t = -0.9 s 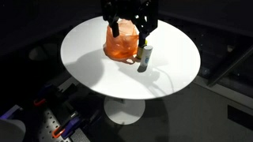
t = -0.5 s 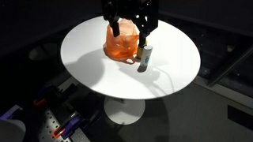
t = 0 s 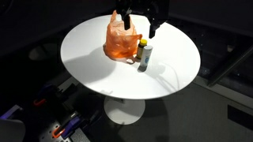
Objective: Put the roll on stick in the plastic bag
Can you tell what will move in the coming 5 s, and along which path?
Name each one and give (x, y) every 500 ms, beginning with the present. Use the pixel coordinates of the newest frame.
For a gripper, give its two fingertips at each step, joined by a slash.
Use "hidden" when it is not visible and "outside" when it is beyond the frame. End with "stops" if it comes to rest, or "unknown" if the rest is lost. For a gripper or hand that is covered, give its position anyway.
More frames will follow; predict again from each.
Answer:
white roll-on stick: (146, 56) (146, 56) (146, 56) (146, 56) (146, 56) (152, 48) (158, 40) (148, 20) (136, 11) (132, 19) (130, 29)
gripper: (151, 39)/(128, 31) (156, 42)/(137, 34) (158, 50)/(142, 42) (158, 52)/(143, 44) (155, 53)/(145, 48) (156, 51)/(151, 48) (163, 34)/(157, 31) (153, 11)/(147, 9) (141, 3)/(135, 1) (137, 12)/(131, 10) (135, 23)/(129, 21)

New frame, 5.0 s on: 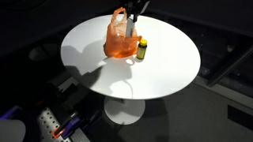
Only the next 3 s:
white roll-on stick: (130, 29) (128, 37) (128, 41) (127, 44) stops
gripper: (135, 23)/(129, 21) (133, 32)/(128, 29) (133, 35)/(127, 32) (132, 38)/(127, 36) (130, 42)/(125, 39) (133, 43)/(125, 39) (143, 37)/(128, 32)

